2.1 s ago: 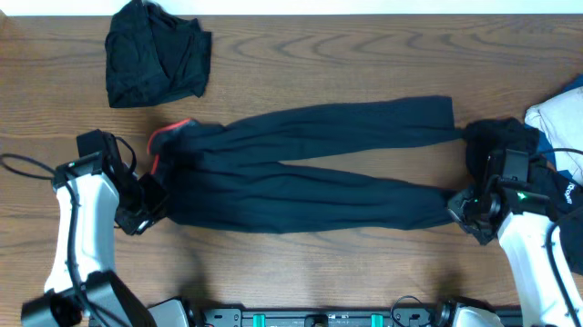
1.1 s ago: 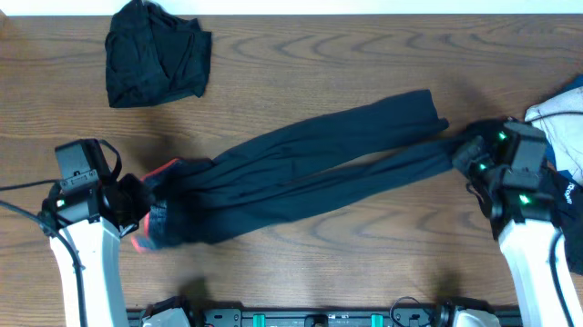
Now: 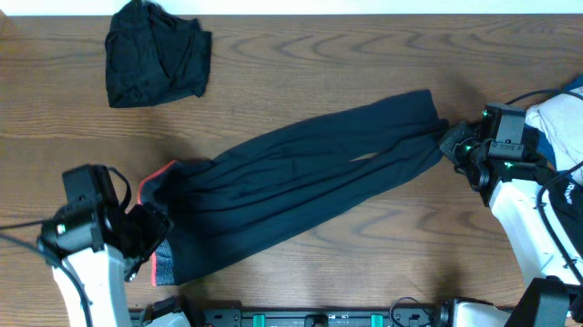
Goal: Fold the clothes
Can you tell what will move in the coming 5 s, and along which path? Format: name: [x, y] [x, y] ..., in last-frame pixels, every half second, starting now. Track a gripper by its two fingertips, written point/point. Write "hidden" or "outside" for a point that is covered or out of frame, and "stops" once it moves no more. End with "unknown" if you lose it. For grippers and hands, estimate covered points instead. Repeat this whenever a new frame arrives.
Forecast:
dark leggings with red-trimmed waistband: [281, 183] [281, 183] [281, 183] [281, 183] [281, 183] [282, 183] [283, 184] [284, 184] [285, 184] [288, 176] [288, 166]
robot's left gripper: [142, 260]/[167, 228] [157, 278]/[177, 240] [157, 286]/[168, 244] [156, 293]/[166, 251] [155, 300]/[166, 259] [157, 287]/[167, 248] [159, 275]/[167, 247] [165, 257]/[166, 256] [173, 279]/[173, 278] [163, 259]/[163, 258] [153, 232]/[154, 230]
robot's right gripper: [450, 137]/[450, 137] [448, 143]/[448, 143] [448, 146]/[448, 146] [449, 146]/[449, 146] [448, 149]/[448, 149] [448, 148]/[448, 148] [452, 141]/[452, 141] [451, 143]/[451, 143] [457, 117]/[457, 117] [452, 102]/[452, 102] [434, 85]/[434, 85]

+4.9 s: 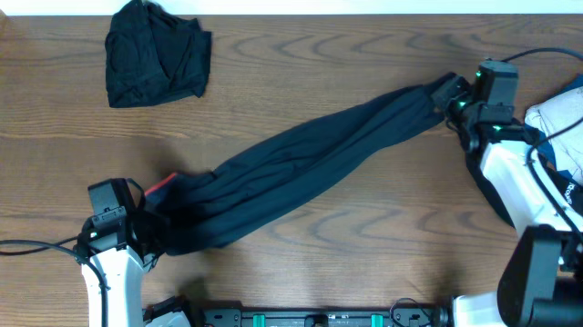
dark leggings with red-trimmed waistband: [290, 170] [283, 154] [278, 141] [276, 133] stops
robot's left gripper: [157, 240]/[157, 239] [141, 206]/[142, 205] [128, 183]/[129, 181] [111, 157]/[114, 152] [116, 149]/[127, 131] [103, 161]/[130, 132] [78, 227]/[98, 182] [90, 250]/[102, 202] [93, 254]/[104, 206] stops
robot's right gripper: [443, 86]/[443, 86] [427, 90]/[427, 90] [439, 84]/[439, 84] [433, 67]/[438, 72] [402, 82]/[420, 91] [355, 78]/[379, 76] [250, 119]/[269, 98] [225, 168]/[232, 138] [220, 180]/[221, 154] [222, 179]/[221, 155] [218, 165]/[218, 160]

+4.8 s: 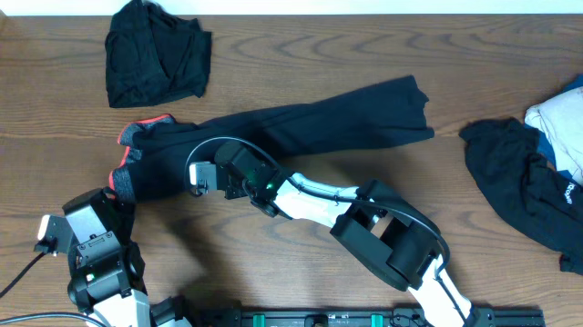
robot's left gripper: [94, 256]/[106, 208] [103, 256]/[115, 208] [139, 238]/[154, 196] [163, 184]/[184, 152] [189, 161]/[212, 136] [186, 158]/[212, 138] [159, 165]/[191, 150] [131, 151]/[162, 137] [138, 175]/[168, 165] [153, 181]/[183, 178] [145, 170]/[174, 168]
robot's right gripper: [221, 170]/[220, 160] [214, 150]/[214, 149] [215, 122]/[215, 121] [229, 115]/[232, 111] [228, 114]/[246, 89] [266, 89]/[297, 66] [303, 67]/[345, 46] [335, 82]/[379, 67] [348, 82]/[394, 74] [359, 70]/[405, 66] [379, 61]/[426, 60]

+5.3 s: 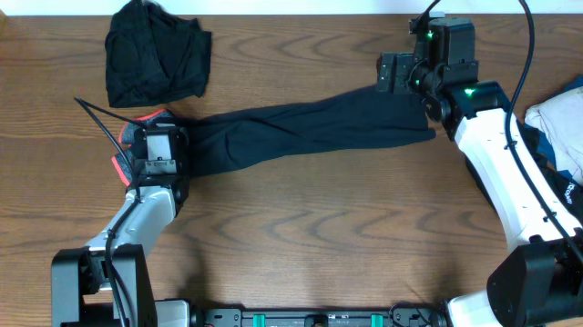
dark leggings with red-trimmed waistband: [275, 132] [270, 131] [261, 131] [252, 131] [243, 132] stops
robot's left gripper: [141, 167]/[167, 166] [143, 156]/[144, 156] [115, 128]/[116, 127] [100, 147]/[135, 137] [78, 140]/[120, 121] [88, 160]/[129, 138] [135, 152]/[177, 135] [159, 162]/[199, 148] [161, 166]/[200, 152] stops
robot's right gripper: [379, 62]/[425, 61] [379, 66]/[425, 64] [378, 70]/[424, 68] [357, 78]/[400, 72] [332, 91]/[373, 79] [342, 100]/[385, 92] [388, 102]/[432, 107] [380, 119]/[414, 119] [380, 106]/[412, 108] [384, 107]/[397, 109] [391, 109]/[391, 109]

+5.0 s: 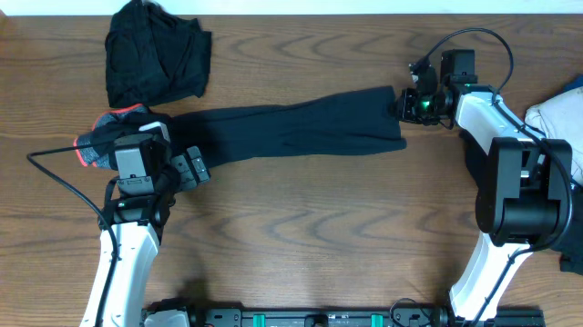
dark leggings with red-trimmed waistband: [243, 132] [241, 133] [242, 135] [245, 135] [245, 135] [245, 135] [245, 135] [244, 136] [272, 138] [297, 140] [282, 140]
robot's right gripper: [391, 109]/[391, 109] [397, 108]/[397, 108] [415, 117]/[415, 117] [413, 131]/[429, 135] [407, 120]/[437, 120] [395, 130]/[423, 128] [389, 131]/[416, 131] [394, 135]/[398, 135] [412, 141]/[412, 141] [459, 125]/[459, 125] [391, 111]/[392, 111]

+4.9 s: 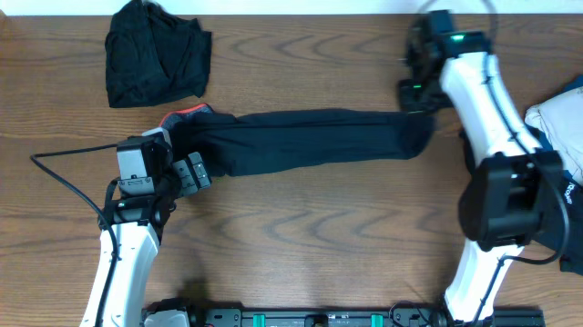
dark leggings with red-trimmed waistband: [284, 140] [273, 141] [274, 141] [274, 141] [274, 141] [278, 141] [282, 141] [286, 141] [295, 141] [305, 140] [314, 140]
robot's right gripper: [411, 111]/[411, 111] [346, 117]/[351, 116] [329, 128]/[350, 124] [386, 121]/[420, 117] [373, 145]/[401, 140] [368, 145]/[396, 141] [368, 146]/[379, 145] [405, 146]/[405, 146] [457, 127]/[457, 127] [389, 106]/[389, 106] [343, 129]/[343, 129]

